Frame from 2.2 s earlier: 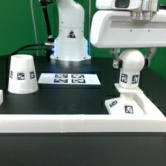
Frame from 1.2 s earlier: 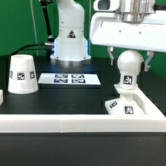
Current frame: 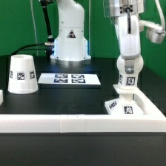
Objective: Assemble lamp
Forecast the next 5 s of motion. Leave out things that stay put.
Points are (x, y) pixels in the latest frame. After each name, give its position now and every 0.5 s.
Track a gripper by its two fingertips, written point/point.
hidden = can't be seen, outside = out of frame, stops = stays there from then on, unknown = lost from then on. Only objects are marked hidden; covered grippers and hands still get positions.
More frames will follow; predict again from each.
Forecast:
gripper: (128, 66)/(130, 72) (129, 65)/(132, 73) (125, 63)/(144, 69) (118, 66)/(146, 68) (114, 67)/(145, 66) (115, 68)/(143, 65) (124, 69)/(143, 65) (129, 70)/(132, 64) (133, 71)/(127, 65) (133, 71)/(126, 66) (128, 71)/(126, 66)

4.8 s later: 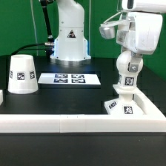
white lamp bulb: (129, 70) (126, 71) (128, 71) (128, 70) (127, 70) (126, 70) (124, 71) stops
white lamp base: (126, 105) (123, 105) (126, 105) (126, 105) (126, 105) (121, 105) (120, 106) stops
gripper: (132, 71)/(126, 66) (123, 71)/(128, 67) (119, 70)/(136, 68) (118, 69)/(140, 69) (114, 68)/(140, 69) (115, 67)/(140, 71) (114, 67)/(142, 71) (117, 63)/(146, 65) (103, 67)/(130, 67) (75, 66)/(101, 66) (60, 63)/(87, 64)

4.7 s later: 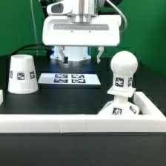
white lamp shade: (23, 74) (23, 74) (23, 74) (23, 74) (23, 74) (23, 74) (23, 74) (27, 73) (47, 68) (72, 46) (74, 41)
gripper: (67, 63)/(93, 64) (56, 63)/(82, 64) (30, 54)/(56, 56) (27, 52)/(52, 52) (23, 54)/(47, 55) (20, 62)/(44, 63) (25, 63)/(41, 63) (37, 64)/(38, 64) (63, 58)/(64, 58) (86, 33)/(88, 33) (87, 29)/(88, 29)

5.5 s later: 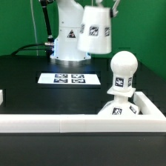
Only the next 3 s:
white lamp shade: (95, 31) (122, 24) (129, 45) (127, 58) (125, 67) (119, 71) (116, 74)
white lamp base: (120, 107) (120, 107) (120, 107) (120, 107) (120, 107) (116, 106) (114, 106)
gripper: (113, 14)/(114, 14) (141, 8)/(143, 7) (146, 30)/(148, 30) (142, 48)/(144, 48) (142, 55)/(144, 54) (131, 52)/(149, 51) (127, 37)/(159, 38)

